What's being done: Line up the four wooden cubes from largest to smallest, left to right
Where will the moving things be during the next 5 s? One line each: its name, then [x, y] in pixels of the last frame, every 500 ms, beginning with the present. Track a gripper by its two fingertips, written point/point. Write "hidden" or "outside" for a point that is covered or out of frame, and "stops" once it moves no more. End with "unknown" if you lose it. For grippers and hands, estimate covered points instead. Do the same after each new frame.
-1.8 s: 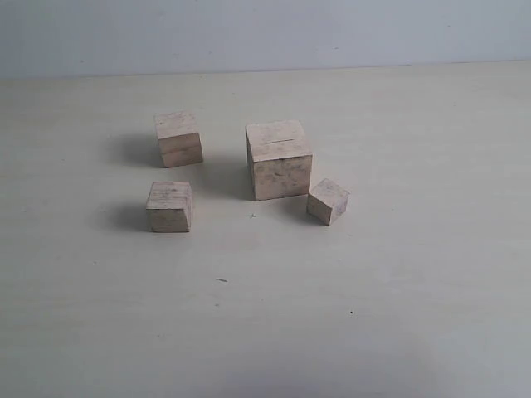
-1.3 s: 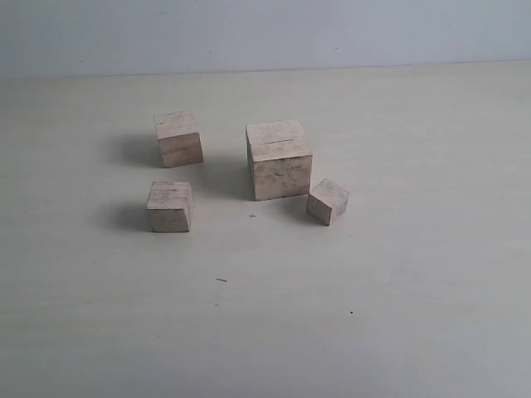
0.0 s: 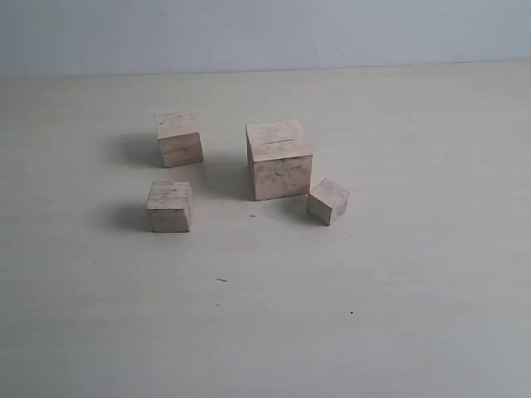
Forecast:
largest wooden cube: [279, 160] [279, 160] [279, 160] [279, 160] [279, 160] [279, 160] [279, 160] [252, 153] [207, 140] [162, 128] [126, 165]
robot's right gripper: outside [425, 33]/[425, 33] [378, 36]/[378, 36] [288, 156]/[304, 153] [213, 109]/[292, 92] [245, 105]/[318, 99] [239, 135]/[306, 124] [243, 155]/[307, 142] [248, 155]/[302, 143] [151, 109]/[206, 88] [63, 189]/[105, 144]

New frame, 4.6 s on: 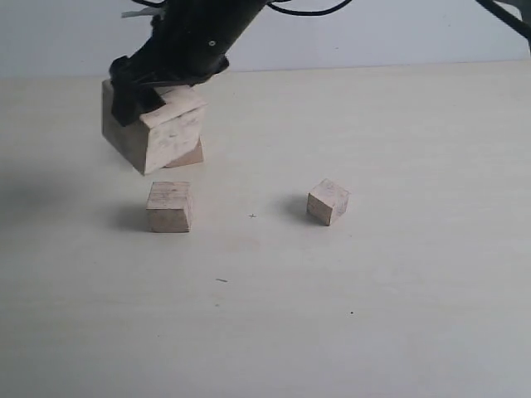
largest wooden cube: [153, 125] [119, 175] [131, 200] [189, 189] [186, 190] [173, 193] stops
third-largest wooden cube: [170, 206] [170, 206] [196, 201] [246, 192] [261, 189] stops
robot's right gripper: [121, 116]/[175, 89] [63, 206]/[100, 157] [110, 218]/[129, 165] [181, 199]/[193, 152] [168, 207]/[172, 161] [168, 214]/[169, 167] [168, 209]/[169, 160] [166, 207]/[168, 155] [157, 187]/[164, 135] [117, 81]/[167, 49] [133, 76]/[189, 63]

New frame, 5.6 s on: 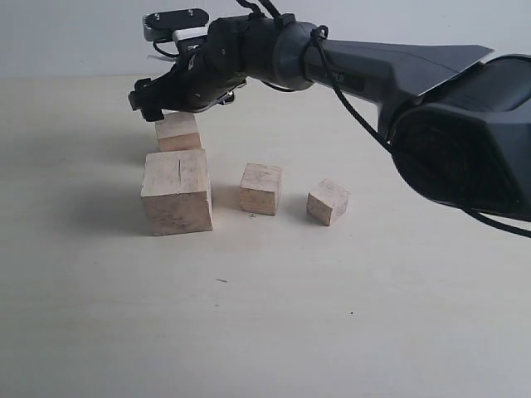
second-largest wooden cube: [178, 139] [181, 138] [181, 108] [213, 78] [260, 118] [257, 152] [270, 170] [275, 191] [268, 198] [255, 196] [243, 194]
third-largest wooden cube: [261, 189] [261, 189] [261, 189] [261, 189] [261, 189] [260, 195] [259, 211] [255, 236] [248, 254] stops
robot's right gripper: [146, 111]/[199, 101] [151, 126]/[203, 115] [154, 126]/[197, 117] [190, 54]/[231, 34] [251, 149]/[263, 122] [241, 135]/[252, 107] [259, 180]/[269, 154] [268, 186]/[273, 158] [265, 219]/[258, 185] [245, 188]/[241, 149] [230, 199]/[228, 163]

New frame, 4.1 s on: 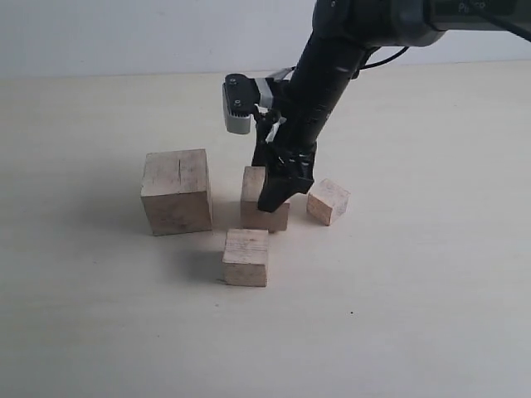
second-largest wooden cube: [265, 198] [253, 196] [240, 194] [232, 194] [231, 196] [231, 199] [231, 200] [227, 199] stops
robot's right gripper: [264, 212]/[257, 177] [243, 188]/[238, 150] [230, 202]/[226, 165] [230, 206]/[225, 169] [228, 206]/[223, 169] [223, 195]/[222, 157] [269, 197]/[288, 170] [256, 197]/[278, 173] [270, 191]/[290, 164] [258, 175]/[277, 152] [250, 267]/[262, 225]

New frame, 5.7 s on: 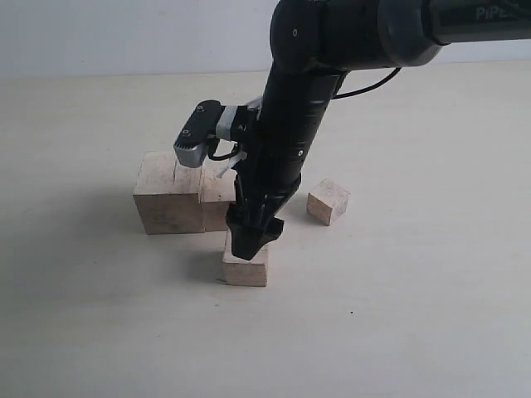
third-largest wooden cube: [246, 257] [246, 256] [246, 253] [317, 175] [289, 161] [280, 176] [276, 194] [275, 193] [276, 199] [274, 200] [271, 198]
robot's right gripper: [239, 257]/[254, 208] [248, 271]/[263, 222] [250, 274]/[263, 239] [332, 189]/[341, 155] [309, 167]/[310, 131] [286, 205]/[289, 174] [285, 210]/[288, 179] [284, 210]/[287, 179] [283, 217]/[286, 187] [278, 213]/[283, 184] [277, 212]/[282, 183]

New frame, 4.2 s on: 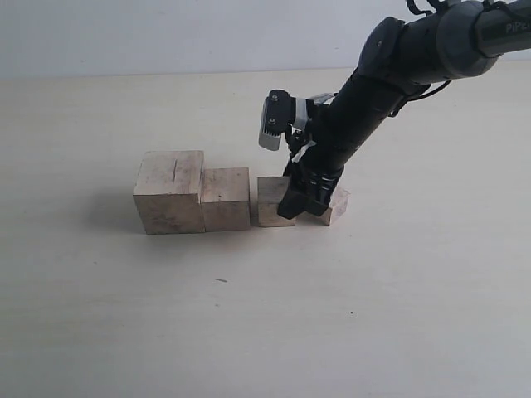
smallest wooden cube: [328, 201] [328, 201] [328, 201] [328, 201] [328, 201] [328, 201] [327, 199] [331, 182] [333, 177] [318, 189] [306, 196]
robot's right gripper: [283, 217]/[286, 187] [277, 212]/[282, 183] [275, 212]/[281, 182] [267, 212]/[276, 177] [282, 164]/[296, 127] [319, 197]/[347, 168] [328, 221]/[346, 203] [366, 202]/[376, 179] [347, 195]/[346, 171] [332, 202]/[330, 178] [320, 213]/[319, 188]

